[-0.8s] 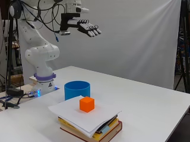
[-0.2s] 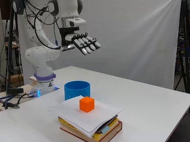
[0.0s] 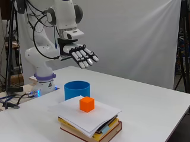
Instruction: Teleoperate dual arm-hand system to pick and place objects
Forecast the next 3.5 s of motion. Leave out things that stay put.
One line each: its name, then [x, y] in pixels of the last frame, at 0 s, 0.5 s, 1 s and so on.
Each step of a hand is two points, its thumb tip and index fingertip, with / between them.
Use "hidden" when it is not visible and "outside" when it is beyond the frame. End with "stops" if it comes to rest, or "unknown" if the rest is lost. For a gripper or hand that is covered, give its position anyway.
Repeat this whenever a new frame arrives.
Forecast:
orange cube: [87, 104] [87, 104] [89, 90] [91, 56] [81, 65] [75, 77] [75, 83] [75, 89]
five-fingered robot hand: [87, 59]/[98, 61] [90, 92]/[101, 93] [87, 88]/[97, 88] [88, 53]/[96, 54] [79, 62]/[86, 64] [77, 64]/[85, 66] [82, 54]/[91, 55] [87, 43]/[97, 44]

